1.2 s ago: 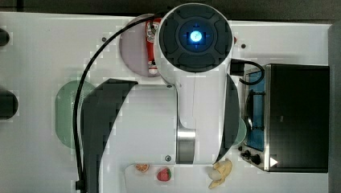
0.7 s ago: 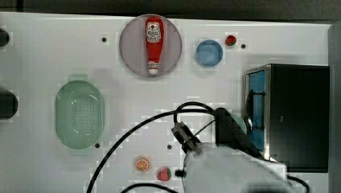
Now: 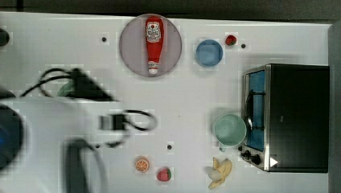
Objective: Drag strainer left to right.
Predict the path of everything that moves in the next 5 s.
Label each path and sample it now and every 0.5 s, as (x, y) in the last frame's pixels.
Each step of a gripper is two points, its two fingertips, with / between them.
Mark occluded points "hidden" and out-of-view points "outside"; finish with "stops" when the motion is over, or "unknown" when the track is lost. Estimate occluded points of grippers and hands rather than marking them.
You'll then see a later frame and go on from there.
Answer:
green oval strainer: (80, 115) (80, 115) (80, 115) (80, 115) (83, 113) (90, 111) (100, 111) (114, 113) (131, 115) (151, 114) (167, 115)
gripper: (114, 129)/(88, 105) (69, 141)/(54, 119) (70, 131)/(66, 108) (85, 131)/(83, 109) (102, 127)/(102, 107) (109, 122)/(109, 101) (118, 124)/(119, 102) (128, 124)/(129, 103) (149, 128)/(151, 107) (164, 125)/(166, 103) (183, 126)/(183, 104)

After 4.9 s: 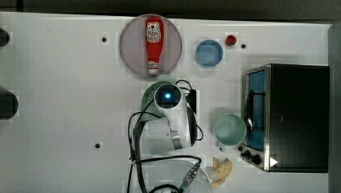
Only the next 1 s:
green oval strainer: (165, 115) (174, 116) (183, 117)
gripper: (179, 126)/(179, 105) (195, 126)/(196, 105) (197, 129)/(196, 108)

